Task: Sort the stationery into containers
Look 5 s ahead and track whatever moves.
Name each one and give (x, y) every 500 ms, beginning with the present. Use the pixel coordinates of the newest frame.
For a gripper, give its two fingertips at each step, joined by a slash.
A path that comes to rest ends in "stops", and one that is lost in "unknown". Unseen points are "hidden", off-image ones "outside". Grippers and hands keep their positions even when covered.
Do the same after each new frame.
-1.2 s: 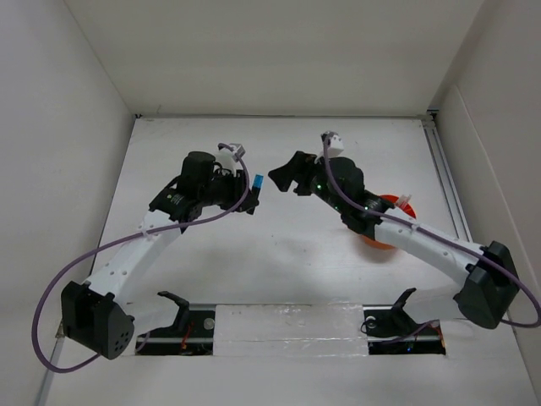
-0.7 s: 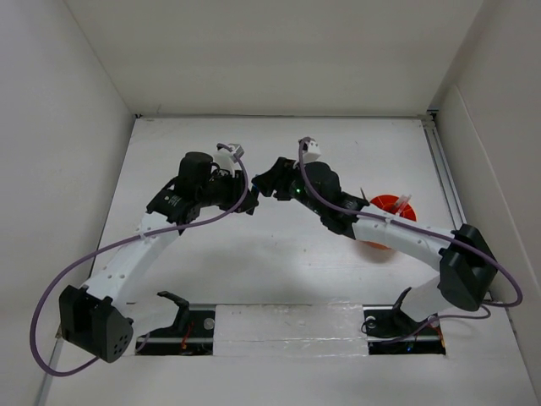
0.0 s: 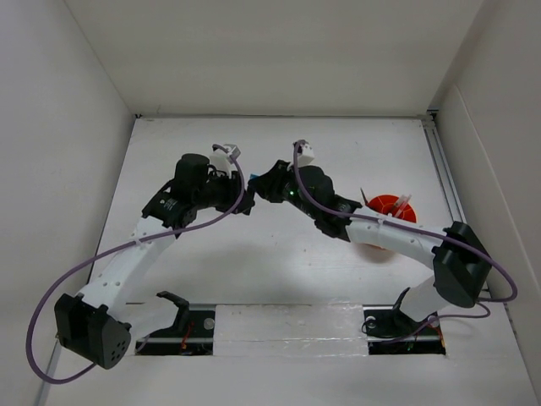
black highlighter with blue cap: (251, 195) (294, 196) (392, 206) (404, 228) hidden hidden hidden (402, 228) hidden hidden hidden
robot's left gripper: (248, 200)/(254, 201) (234, 191)/(260, 199) (218, 188)/(247, 190) (222, 189)/(251, 192) (225, 190)/(253, 194) (227, 191)/(254, 195) stops
robot's right gripper: (249, 181)/(253, 182) (279, 170)/(282, 171) (405, 196)/(407, 200) (420, 223)/(422, 227) (421, 233)/(423, 237) (418, 234)/(420, 239) (418, 236)/(420, 240) (418, 225)/(418, 229) (415, 227)/(417, 231) (414, 229)/(415, 233) (412, 228)/(414, 236)

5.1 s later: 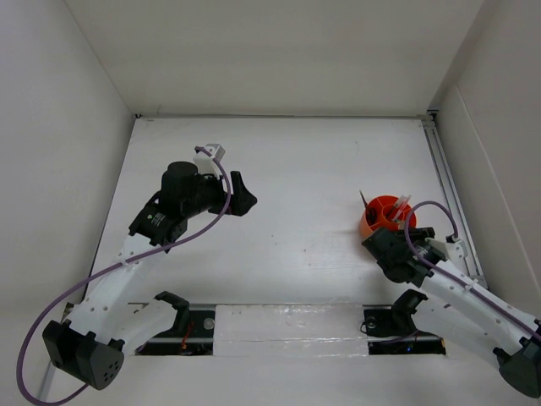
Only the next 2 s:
robot's left gripper: (229, 194)/(256, 199) (229, 193)/(256, 199) (225, 191)/(252, 196) (146, 177)/(180, 161) (116, 213)/(148, 195)
robot's right gripper: (411, 228)/(415, 236) (410, 223)/(415, 239) (425, 204)/(427, 230) (407, 175)/(438, 192) (519, 235)/outside

